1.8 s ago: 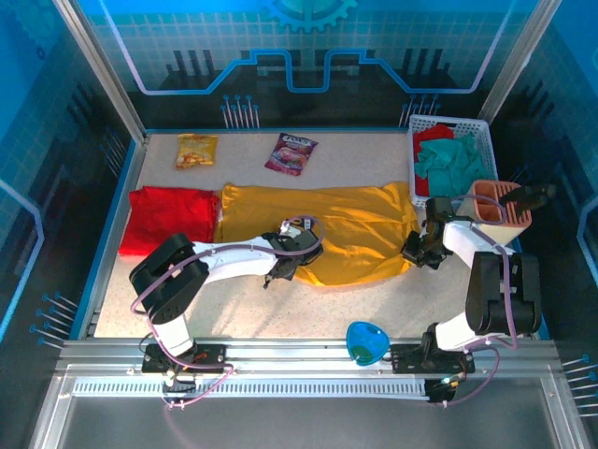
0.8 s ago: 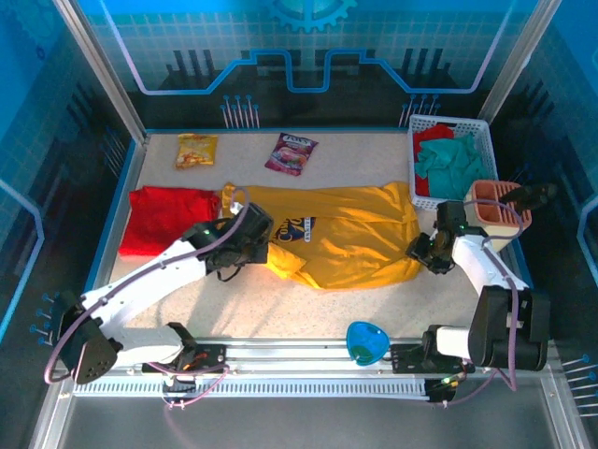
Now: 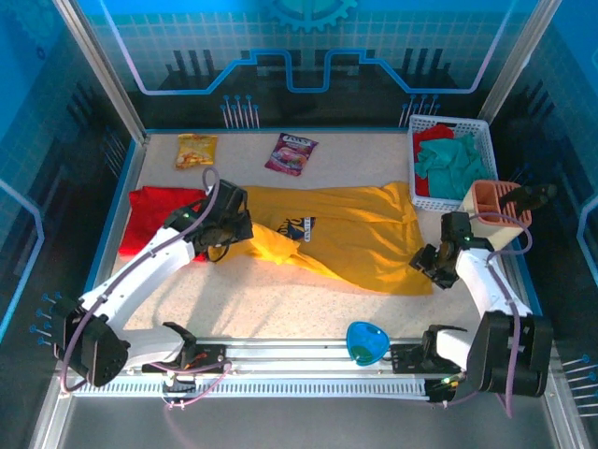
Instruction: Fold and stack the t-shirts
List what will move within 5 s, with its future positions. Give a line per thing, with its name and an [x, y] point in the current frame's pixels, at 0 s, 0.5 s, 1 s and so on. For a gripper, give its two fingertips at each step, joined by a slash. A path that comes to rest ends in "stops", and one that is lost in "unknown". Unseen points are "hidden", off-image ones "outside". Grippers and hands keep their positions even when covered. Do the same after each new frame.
yellow t-shirt: [322, 234] [322, 233] [322, 232] [322, 231] [320, 229] [318, 222] stops
robot's left gripper: [242, 229]/[242, 229] [240, 213]/[241, 212] [243, 210]/[244, 210] [244, 211]/[244, 210] [238, 214]/[239, 214] [230, 211]/[231, 210] [231, 207]/[232, 206] [232, 200]/[233, 200] [231, 201]/[232, 201] [230, 202]/[230, 201] [222, 203]/[235, 195]
robot's right gripper: [416, 266]/[431, 278] [417, 285]/[430, 296] [417, 293]/[428, 304] [418, 295]/[426, 303] [422, 277]/[423, 278] [419, 243]/[420, 243] [417, 234]/[417, 234] [414, 231]/[414, 231] [410, 221]/[412, 224] [399, 216]/[413, 237] [394, 224]/[408, 245]

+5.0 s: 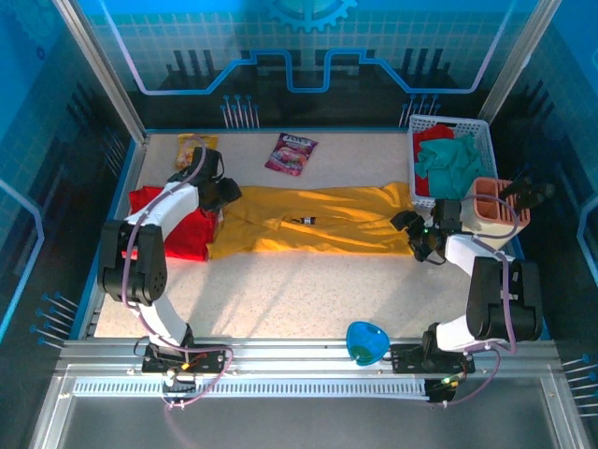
yellow t-shirt: [315, 220] [315, 220] [315, 220] [315, 220] [315, 219] [315, 219] [315, 219] [315, 219] [315, 219] [318, 223] [338, 238]
robot's left gripper: [221, 203]/[235, 195] [251, 225]/[266, 214] [256, 228]/[269, 216] [256, 224]/[265, 215] [261, 197]/[270, 188] [254, 175]/[265, 167] [253, 217]/[265, 211] [243, 225]/[256, 220] [257, 220]/[271, 216] [267, 219]/[280, 216] [311, 221]/[322, 221]
robot's right gripper: [394, 224]/[407, 245] [392, 228]/[406, 248] [392, 230]/[406, 249] [391, 232]/[405, 251] [392, 233]/[405, 252] [391, 236]/[405, 256] [374, 247]/[397, 255] [353, 192]/[375, 193] [364, 212]/[383, 214] [357, 226]/[376, 228] [343, 258]/[363, 260]

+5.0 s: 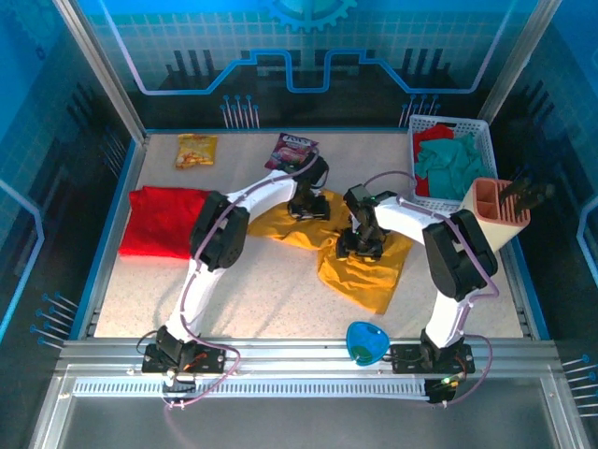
yellow t-shirt: [338, 238] [347, 244] [325, 242] [320, 242] [323, 241] [333, 235] [339, 232] stops
robot's left gripper: [311, 221]/[323, 220] [340, 209]/[351, 210] [320, 195]/[331, 194] [315, 196]/[328, 195] [277, 208]/[291, 206] [257, 241]/[272, 238] [277, 268]/[292, 268] [280, 186]/[296, 183] [295, 180]/[307, 176] [319, 171]/[330, 167] [338, 170]/[348, 165]
robot's right gripper: [343, 259]/[363, 260] [323, 270]/[343, 272] [295, 265]/[314, 269] [313, 233]/[334, 238] [315, 208]/[337, 208] [343, 203]/[364, 204] [352, 184]/[372, 189] [354, 190]/[375, 196] [352, 193]/[375, 201] [357, 208]/[380, 215] [362, 214]/[386, 222]

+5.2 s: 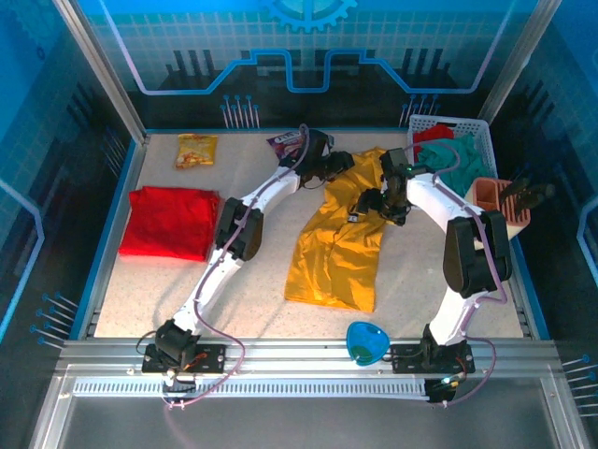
robot's left gripper: [342, 171]/[352, 165] [326, 167]/[338, 160] [293, 208]/[308, 204] [288, 259]/[303, 260] [289, 278]/[303, 280] [287, 289]/[303, 291] [274, 254]/[293, 253] [276, 295]/[291, 292] [283, 305]/[298, 301] [284, 306]/[294, 302] [293, 304]/[299, 303]
robot's right gripper: [362, 213]/[386, 221] [353, 174]/[376, 180] [341, 181]/[365, 182] [360, 175]/[382, 180] [335, 166]/[357, 175] [320, 163]/[341, 172] [340, 164]/[370, 170] [365, 265]/[389, 271] [363, 299]/[381, 305] [365, 303]/[377, 308] [363, 300]/[367, 301]

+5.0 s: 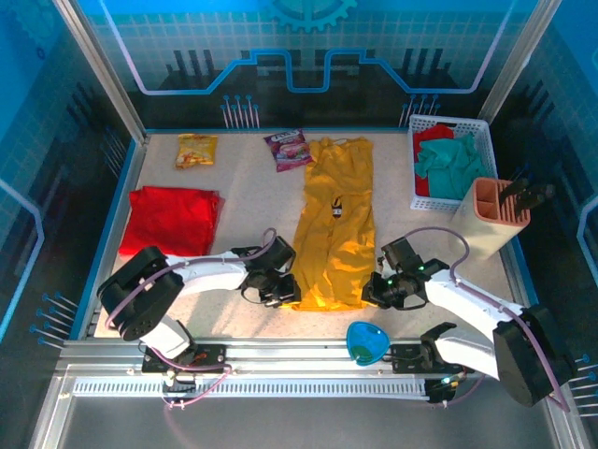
yellow t-shirt: [335, 227] [338, 228] [344, 233] [345, 225] [344, 210] [343, 197] stops
robot's left gripper: [293, 304]/[299, 303] [312, 307]/[312, 307] [316, 313]/[316, 313] [321, 287]/[321, 287] [323, 236]/[324, 236] [320, 202]/[321, 202] [317, 201]/[317, 201] [297, 187]/[310, 182] [324, 201]/[335, 197] [317, 216]/[327, 213] [299, 220]/[312, 216]
robot's right gripper: [363, 299]/[366, 300] [373, 306]/[373, 306] [384, 313]/[384, 313] [380, 292]/[380, 292] [379, 237]/[380, 237] [368, 207]/[368, 208] [365, 201]/[365, 201] [360, 183]/[375, 197] [353, 190]/[366, 203] [345, 184]/[357, 197] [356, 189]/[372, 202]

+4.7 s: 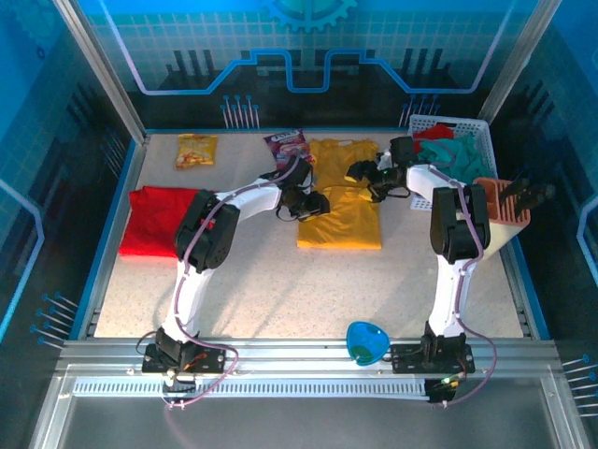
yellow t-shirt: [341, 195] [341, 195] [341, 195] [341, 199] [342, 203] [344, 218] [348, 234] [349, 222] [347, 215] [342, 223] [338, 230]
robot's left gripper: [316, 216]/[326, 213] [292, 231]/[305, 227] [293, 249]/[304, 245] [299, 243]/[306, 240] [304, 240]/[305, 240] [304, 271]/[305, 271] [305, 293]/[306, 293] [311, 252]/[312, 251] [311, 223]/[311, 223] [297, 275]/[297, 275] [293, 270]/[294, 270]
robot's right gripper: [346, 179]/[358, 193] [365, 203]/[383, 214] [369, 243]/[384, 252] [368, 243]/[379, 250] [373, 247]/[374, 247] [384, 274]/[384, 275] [392, 295]/[392, 295] [391, 254]/[392, 254] [386, 228]/[387, 228] [388, 269]/[388, 269] [386, 271]/[386, 271]

